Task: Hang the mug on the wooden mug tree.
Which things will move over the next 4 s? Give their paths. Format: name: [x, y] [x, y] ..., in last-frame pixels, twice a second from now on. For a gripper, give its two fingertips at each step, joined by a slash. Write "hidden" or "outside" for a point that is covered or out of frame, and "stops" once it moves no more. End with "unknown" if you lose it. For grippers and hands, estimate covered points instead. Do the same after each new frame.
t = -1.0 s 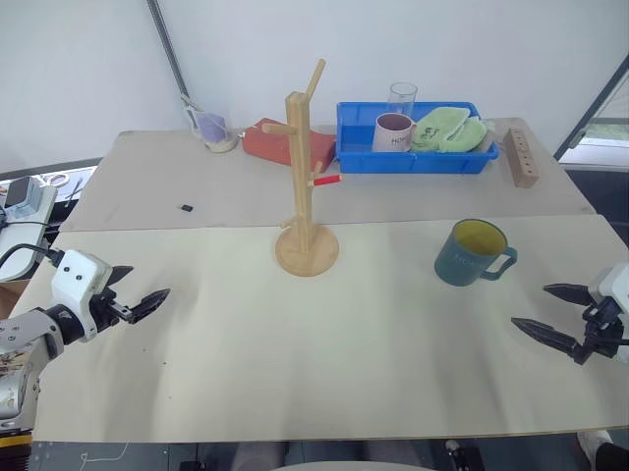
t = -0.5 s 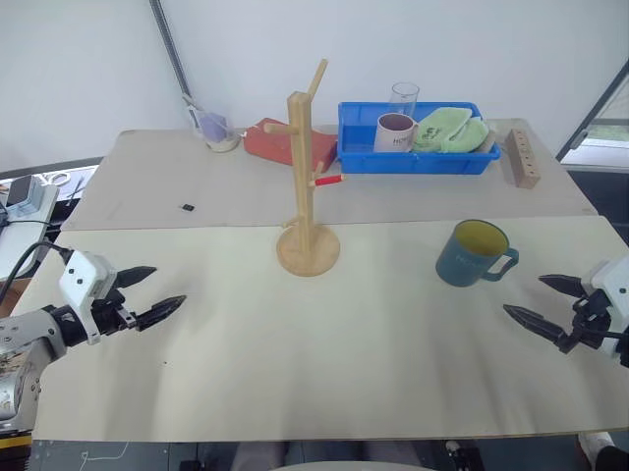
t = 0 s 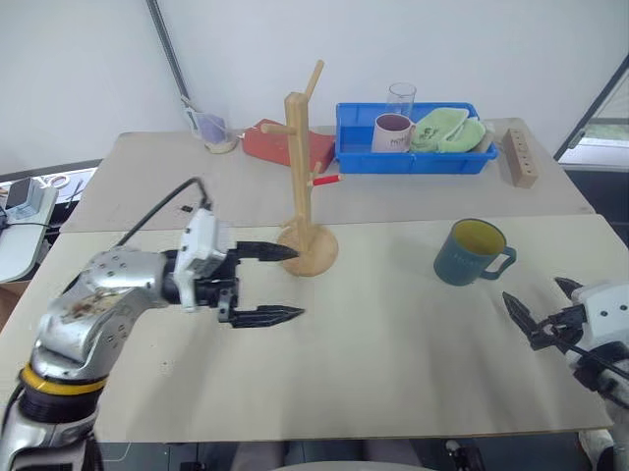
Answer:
teal mug with yellow interior: [473, 252] [473, 252] [473, 252] [459, 239] [442, 222] [394, 211] [358, 212] [322, 214] [314, 216]
left gripper: [300, 254]/[306, 310] [344, 259]/[343, 320] [366, 268]/[362, 328] [341, 255]/[343, 311] [309, 241]/[320, 291] [281, 229]/[298, 274] [277, 207]/[299, 252] [274, 185]/[300, 230] [231, 213]/[258, 252]
right gripper: [554, 278]/[502, 291] [532, 276]/[493, 278] [509, 268]/[487, 266] [489, 236]/[478, 238] [475, 202]/[468, 206] [420, 175]/[416, 180] [372, 176]/[368, 182] [323, 177]/[321, 184] [381, 151]/[374, 184]

